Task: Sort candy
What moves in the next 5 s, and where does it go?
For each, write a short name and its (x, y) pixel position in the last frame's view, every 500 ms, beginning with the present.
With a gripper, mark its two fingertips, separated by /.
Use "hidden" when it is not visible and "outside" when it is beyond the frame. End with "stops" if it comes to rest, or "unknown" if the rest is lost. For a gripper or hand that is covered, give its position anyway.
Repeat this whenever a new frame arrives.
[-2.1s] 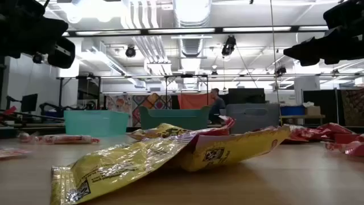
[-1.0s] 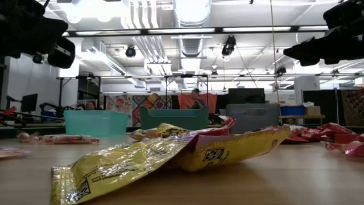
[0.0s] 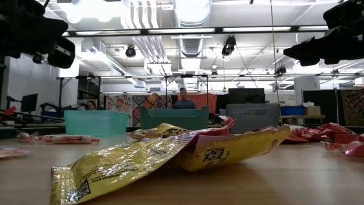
robot's left gripper: (63, 25)/(63, 25) (63, 25)/(63, 25) (63, 26)/(63, 26) (63, 26)/(63, 26) (63, 26)/(63, 26) outside outside (99, 38)/(99, 38) (107, 54)/(107, 54) (109, 61)/(109, 61) (115, 52)/(115, 52)
robot's right gripper: (293, 58)/(284, 60) (293, 58)/(284, 60) (293, 58)/(284, 60) (293, 58)/(284, 60) (293, 58)/(284, 60) (290, 47)/(283, 54) (275, 43)/(275, 54) (281, 47)/(283, 55) (271, 19)/(273, 29) (266, 18)/(269, 27) (228, 59)/(229, 64)

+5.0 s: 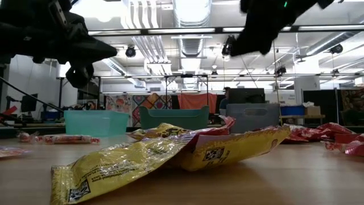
yellow candy packet: (166, 130) (166, 130) (166, 130) (164, 128) (165, 128) (167, 129) (167, 129) (167, 129) (166, 128) (166, 126) (173, 121)
robot's left gripper: (115, 52)/(115, 52) (115, 51)/(115, 51) (116, 48)/(116, 48) (117, 48)/(117, 48) (117, 48)/(117, 48) (118, 50)/(118, 50) (121, 52)/(121, 52) (124, 59)/(124, 59) (132, 56)/(132, 56) (136, 53)/(136, 53) (135, 49)/(135, 49)
robot's right gripper: (228, 59)/(229, 64) (199, 92)/(198, 91) (183, 127)/(183, 124) (181, 140)/(181, 139) (182, 121)/(182, 121) (188, 95)/(188, 95) (196, 111)/(196, 111) (189, 106)/(189, 106) (180, 132)/(185, 129) (182, 142)/(182, 141) (188, 115)/(188, 115)

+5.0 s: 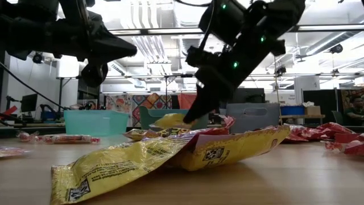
yellow candy packet: (172, 121) (186, 128) (187, 129) (187, 129) (187, 129) (185, 128) (184, 128) (184, 128) (182, 127) (180, 103) (166, 78)
robot's left gripper: (135, 50)/(135, 50) (134, 44)/(134, 44) (133, 45)/(133, 45) (133, 45)/(133, 45) (133, 44)/(133, 44) (133, 42)/(133, 42) (131, 39)/(131, 39) (131, 41)/(131, 41) (131, 41)/(131, 41) (125, 25)/(125, 25) (119, 26)/(119, 26)
robot's right gripper: (187, 118)/(187, 118) (189, 84)/(189, 84) (190, 87)/(191, 87) (197, 93)/(200, 95) (208, 109)/(213, 111) (202, 142)/(208, 140) (198, 137)/(206, 135) (192, 124)/(200, 124) (198, 144)/(199, 143) (192, 108)/(192, 108) (178, 83)/(178, 83)

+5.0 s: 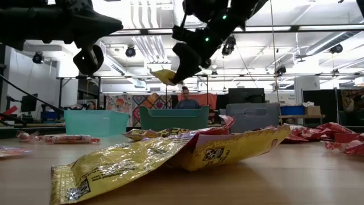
yellow candy packet: (166, 76) (174, 96) (174, 98) hidden hidden hidden hidden hidden hidden hidden hidden
red and white candy roll: (69, 139) (69, 139) (69, 139) (69, 139) (69, 139) (69, 139) (69, 139) (75, 138) (76, 138) (77, 137) (79, 128)
robot's left gripper: (120, 25)/(120, 25) (108, 45)/(108, 45) (108, 46)/(108, 46) (108, 46)/(108, 46) (96, 75)/(96, 75) (50, 126)/(50, 126) (66, 139)/(60, 140) (71, 127)/(64, 127) (73, 135)/(69, 138) (71, 144)/(68, 145) (75, 127)/(74, 127)
robot's right gripper: (177, 82)/(177, 82) (182, 100)/(182, 100) (184, 101)/(184, 101) (182, 99)/(187, 98) (188, 71)/(192, 71) (194, 58)/(197, 60) (199, 60)/(202, 62) (200, 60)/(202, 62) (199, 60)/(202, 62) (200, 60)/(202, 62) (212, 43)/(213, 47)

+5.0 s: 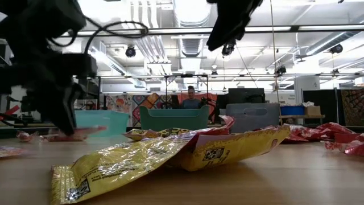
red and white candy roll: (77, 132) (102, 82) (98, 90) (94, 97) (94, 105) hidden hidden hidden hidden hidden hidden
robot's left gripper: (73, 130)/(73, 130) (97, 83)/(97, 83) (97, 88)/(98, 88) (93, 98)/(93, 99) (92, 108)/(92, 109) (90, 108)/(93, 109) (96, 103)/(99, 104) (120, 75)/(122, 72) (123, 67)/(123, 62) stops
robot's right gripper: (210, 45)/(211, 49) (239, 49)/(238, 56) (240, 64)/(241, 69) (236, 76)/(239, 78) (236, 76)/(239, 79) (234, 75)/(237, 78) (236, 74)/(239, 79) (270, 93)/(276, 97) (332, 105)/(337, 103) (342, 126)/(351, 122) (330, 126)/(340, 123)

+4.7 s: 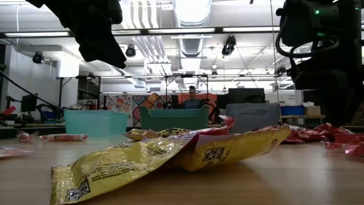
red candy packet: (329, 132) (326, 133) (324, 134) (321, 127) (314, 129) (310, 134) (310, 134) (309, 134) (307, 134) (303, 129) (299, 114)
robot's left gripper: (123, 66)/(123, 61) (121, 69)/(121, 63) (120, 68)/(120, 62) (122, 57)/(122, 51) (126, 48)/(125, 42) (124, 50)/(123, 48) (129, 65)/(129, 64) (131, 64)/(131, 63) stops
robot's right gripper: (340, 126)/(349, 122) (327, 132)/(337, 129) (330, 134)/(332, 133) (329, 122)/(329, 122) (315, 105)/(315, 105) (314, 108)/(314, 108) (309, 110)/(312, 111) (306, 120)/(319, 119) (297, 135)/(306, 133) (301, 131)/(301, 131) (293, 110)/(293, 110)

